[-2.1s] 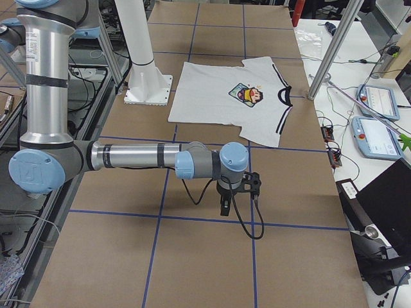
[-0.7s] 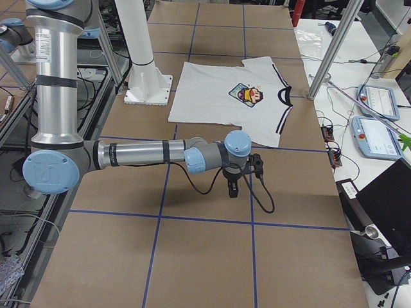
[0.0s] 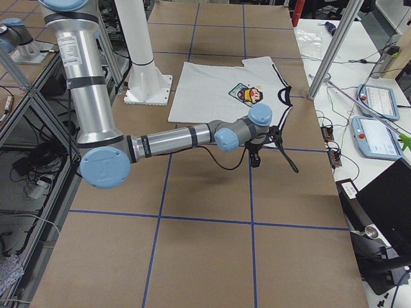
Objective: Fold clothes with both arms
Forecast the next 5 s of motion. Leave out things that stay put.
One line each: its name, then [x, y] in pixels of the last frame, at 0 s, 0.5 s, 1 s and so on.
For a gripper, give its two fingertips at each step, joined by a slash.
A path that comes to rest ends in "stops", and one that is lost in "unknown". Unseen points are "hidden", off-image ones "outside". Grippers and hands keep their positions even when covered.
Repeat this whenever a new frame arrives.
robot's right gripper: [256, 138]/[260, 154] [271, 131]/[271, 146] [278, 135]/[275, 149] [280, 138]/[278, 150] [279, 140]/[277, 150] [278, 144]/[278, 145] [276, 129]/[276, 129] [275, 109]/[275, 109] [279, 110]/[279, 110] [280, 106]/[279, 109] [281, 97]/[277, 108]

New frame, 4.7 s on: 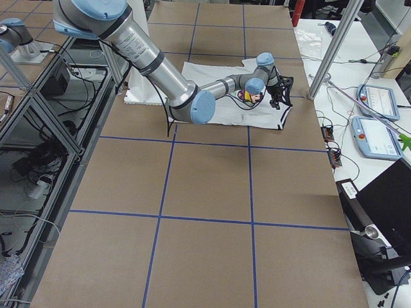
robot's left gripper: outside outside/[239, 0] [247, 8]/[247, 10] [254, 22]/[254, 24] [266, 41]/[266, 45] [270, 51]/[270, 54] [270, 56]/[270, 59] [269, 58]/[269, 59] [271, 58]/[271, 58] [267, 71]/[267, 71] [270, 77]/[270, 77]
robot's right gripper: [281, 103]/[278, 109] [280, 95]/[276, 107] [270, 90]/[266, 104] [258, 87]/[254, 103] [255, 88]/[251, 104] [255, 91]/[250, 107] stops

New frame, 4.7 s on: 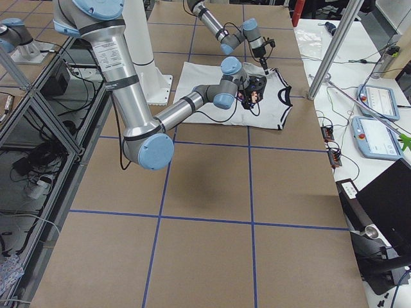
robot's left gripper: [267, 74]/[267, 75] [271, 78]/[271, 78] [273, 77]/[273, 78] [271, 74]/[272, 76] [251, 61]/[251, 62] [235, 54]/[237, 54] [227, 51]/[228, 51] stops
robot's right gripper: [257, 92]/[252, 108] [257, 92]/[253, 108] [258, 92]/[253, 108] [251, 91]/[246, 105] [226, 89]/[217, 101] [195, 96]/[186, 107] [181, 104]/[171, 113] [179, 111]/[168, 119] [177, 114]/[167, 121] [175, 116]/[166, 122] [170, 119]/[169, 119]

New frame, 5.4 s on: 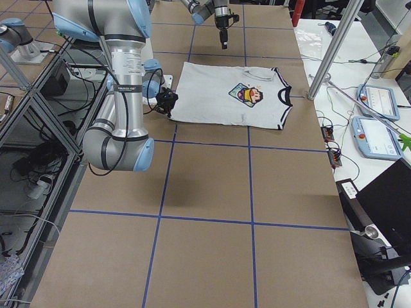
white printed T-shirt: [231, 97] [231, 96] [231, 96] [231, 96] [231, 96] [231, 96] [228, 94] [230, 95] [234, 96] [240, 97] [245, 97]
robot's left gripper: [219, 51]/[221, 51] [195, 54]/[197, 57] [184, 59]/[187, 64] [183, 61]/[186, 65] [184, 62]/[186, 66] [185, 65]/[185, 65] [183, 58]/[183, 58] [179, 48]/[179, 48] [192, 46]/[193, 46] [224, 47]/[224, 47] [242, 50]/[242, 50]
robot's right gripper: [170, 115]/[170, 115] [170, 111]/[170, 112] [170, 112]/[169, 112] [170, 112]/[169, 113] [170, 113]/[170, 113] [170, 113]/[170, 114] [168, 111]/[168, 111] [165, 104]/[165, 104] [186, 100]/[186, 100] [220, 102]/[220, 103] [250, 111]/[250, 112]

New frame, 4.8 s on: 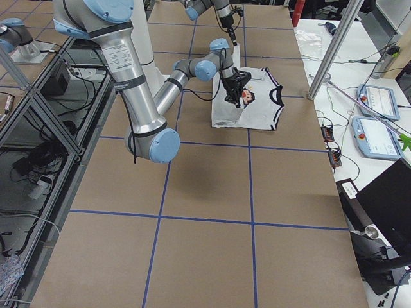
robot's left gripper: [237, 47]/[237, 47] [251, 55]/[252, 55] [260, 61]/[260, 61] [263, 62]/[263, 62] stops
robot's right gripper: [241, 108]/[240, 109] [260, 115]/[260, 116] [266, 122]/[266, 122] [269, 123]/[268, 123] [270, 121]/[270, 121] [270, 122]/[270, 122] [272, 118]/[270, 121] [258, 109]/[253, 115] [233, 114]/[227, 120] [224, 119]/[217, 124] [224, 121]/[217, 126]

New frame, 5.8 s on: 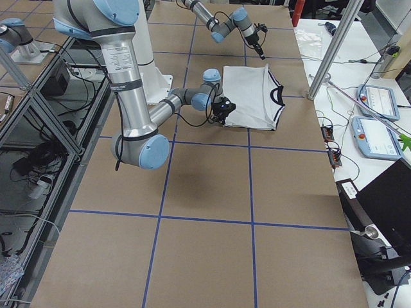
white printed T-shirt: [251, 98] [238, 101] [224, 104] [212, 106] [203, 107] [194, 109] stops
robot's left gripper: [262, 58]/[264, 60] [262, 58]/[264, 59] [257, 55]/[259, 57] [239, 54]/[242, 54] [224, 55]/[228, 54] [210, 65]/[214, 66] [203, 71]/[207, 74] [202, 74]/[206, 76] [200, 75]/[203, 77] stops
robot's right gripper: [223, 124]/[223, 124] [223, 118]/[223, 118] [196, 113]/[196, 114] [159, 107]/[159, 107] [147, 107]/[142, 109] [185, 93]/[172, 100] [212, 87]/[200, 96] [221, 88]/[211, 98] stops

